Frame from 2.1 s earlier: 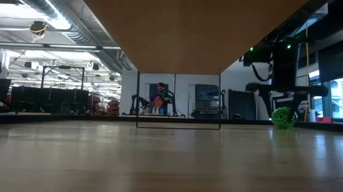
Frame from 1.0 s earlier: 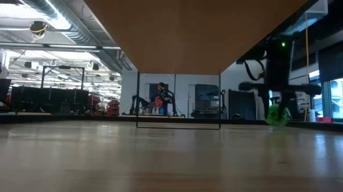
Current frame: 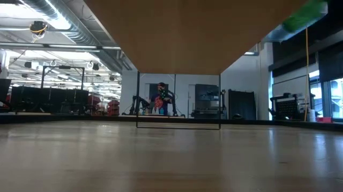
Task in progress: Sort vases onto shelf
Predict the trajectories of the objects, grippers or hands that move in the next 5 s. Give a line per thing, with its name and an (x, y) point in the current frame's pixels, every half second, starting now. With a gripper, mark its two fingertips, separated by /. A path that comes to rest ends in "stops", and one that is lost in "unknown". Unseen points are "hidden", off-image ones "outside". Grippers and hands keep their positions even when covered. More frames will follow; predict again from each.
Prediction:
robot's right gripper: outside/(314, 1) outside outside outside outside outside outside outside outside outside outside

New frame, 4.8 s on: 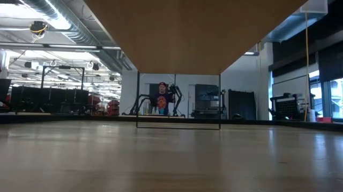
robot's right gripper: outside outside outside (286, 1)/(287, 5) outside (224, 5)/(225, 9) (219, 4)/(220, 10) (214, 1)/(216, 9) outside/(215, 8) outside outside

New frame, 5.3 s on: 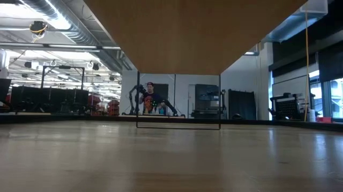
robot's left gripper: outside outside (96, 9)/(96, 8) (93, 23)/(93, 23) (84, 67)/(84, 67) stops
robot's right gripper: outside outside (280, 1)/(279, 4) (272, 26)/(272, 26) (265, 56)/(265, 56) stops

